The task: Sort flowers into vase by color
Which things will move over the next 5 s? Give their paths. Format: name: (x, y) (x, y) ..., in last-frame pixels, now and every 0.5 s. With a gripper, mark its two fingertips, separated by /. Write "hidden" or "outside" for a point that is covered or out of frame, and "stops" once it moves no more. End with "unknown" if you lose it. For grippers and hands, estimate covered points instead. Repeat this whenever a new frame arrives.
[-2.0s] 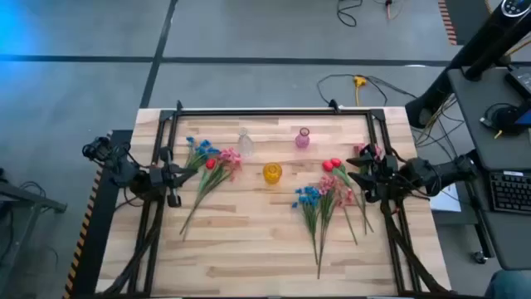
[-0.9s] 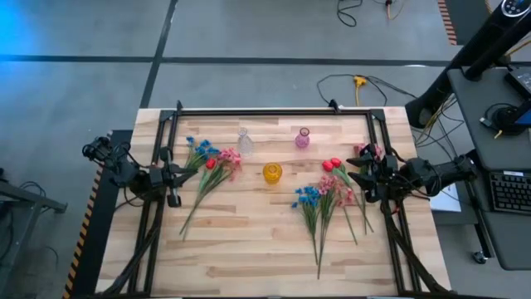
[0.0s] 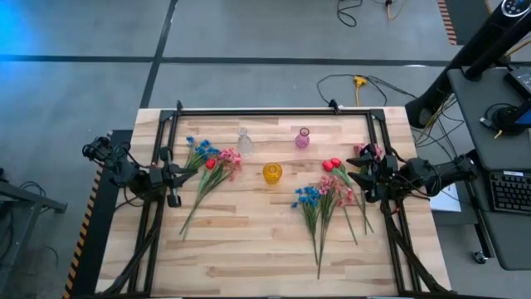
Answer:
robot's left gripper: (198, 172)/(198, 172) (197, 174)/(197, 174) (190, 168)/(190, 168) (200, 163)/(200, 163) (216, 179)/(216, 179) (205, 188)/(205, 188) (211, 201)/(211, 201) (214, 180)/(216, 182) (215, 177)/(221, 183) stops
robot's right gripper: (343, 176)/(342, 164) (343, 176)/(342, 164) (347, 173)/(345, 162) (339, 159)/(341, 150) (324, 160)/(328, 152) (314, 162)/(319, 153) stops

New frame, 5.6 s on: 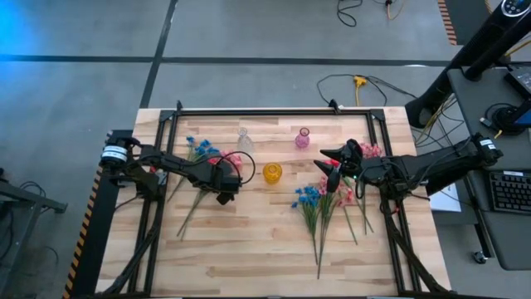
pink flower bunch: (218, 176) (219, 174) (226, 171) (249, 169) (263, 159) (267, 140) (271, 127) (273, 125) (270, 119) (270, 119) (269, 127)
robot's left gripper: (215, 180)/(215, 180) (217, 178)/(217, 178) (219, 177)/(219, 177) (243, 175)/(243, 175) (260, 168)/(260, 168) (268, 148)/(268, 148) (275, 139)/(275, 139) (272, 138)/(272, 138) (270, 136)/(270, 136) (270, 136)/(270, 136) (269, 140)/(269, 140)

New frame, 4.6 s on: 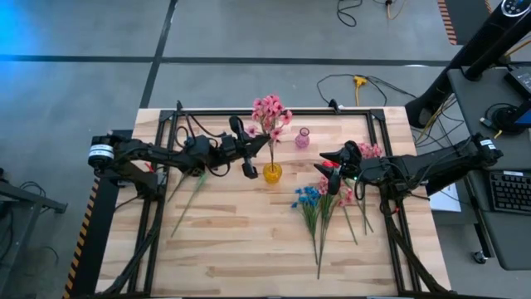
pink flower bunch: (270, 120) (269, 129) (267, 133) (266, 137) (264, 139) (263, 138) (260, 137) (260, 137) (253, 139) (248, 140) (245, 138)
robot's left gripper: (270, 136)/(270, 136) (269, 142)/(269, 142) (268, 147)/(268, 147) (267, 151)/(267, 151) (267, 154)/(267, 154) (267, 154)/(267, 154) (267, 152)/(267, 155) (266, 151)/(268, 159) (258, 153)/(259, 161) (253, 157)/(255, 164) (248, 158)/(249, 165)

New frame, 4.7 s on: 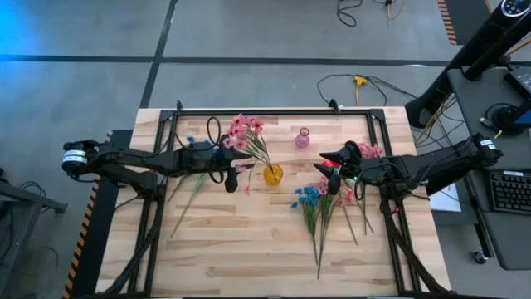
pink flower bunch: (247, 140) (244, 137) (246, 135) (250, 130) stops
robot's left gripper: (252, 158)/(254, 165) (243, 156)/(244, 163) (228, 156)/(229, 163) (210, 164)/(212, 169) (212, 172)/(214, 177) (204, 193)/(207, 197) (195, 195)/(200, 199) (191, 191)/(198, 197) (190, 192)/(194, 195) (194, 194)/(194, 195) (201, 195)/(201, 195)
robot's right gripper: (314, 164)/(319, 155) (314, 164)/(319, 155) (314, 164)/(319, 155) (313, 170)/(316, 161) (313, 170)/(316, 162) (311, 175)/(315, 167) stops

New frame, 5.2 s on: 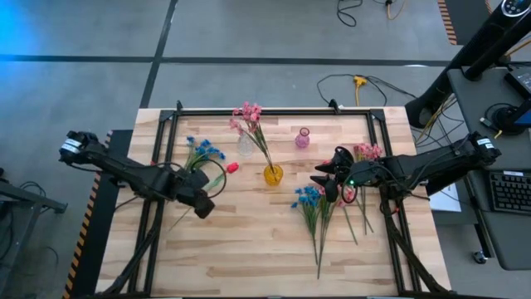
red tulip: (211, 186) (231, 205) (242, 178) (262, 151) (289, 136) (297, 131) (304, 129) (311, 127) (313, 122) (315, 119) (317, 114)
robot's left gripper: (205, 195)/(205, 195) (226, 211)/(226, 211) (243, 183)/(243, 183) (277, 155)/(277, 155) (289, 136)/(289, 136) (298, 134)/(298, 134) (304, 134)/(304, 134) (312, 134)/(312, 134) (309, 125)/(309, 125) (315, 125)/(315, 125) (314, 119)/(314, 119)
robot's right gripper: (310, 177)/(314, 169) (310, 177)/(314, 168) (314, 172)/(317, 163) (320, 169)/(322, 159) (324, 167)/(326, 157) (326, 167)/(328, 157) (326, 168)/(329, 158) (328, 169)/(330, 158) stops

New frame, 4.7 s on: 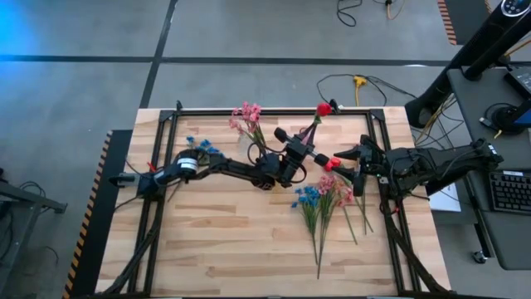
red tulip: (317, 119) (317, 111) (317, 110) (318, 109) (317, 106) (318, 106) (314, 111) (308, 123) (306, 126) stops
robot's left gripper: (315, 122)/(315, 122) (313, 117)/(313, 117) (312, 114)/(312, 114) (312, 114)/(312, 114) (312, 113)/(312, 113) (312, 113)/(312, 113) (312, 112)/(312, 112) (309, 111)/(313, 113) (310, 111)/(314, 113) (309, 115)/(313, 117) (306, 117)/(315, 122)

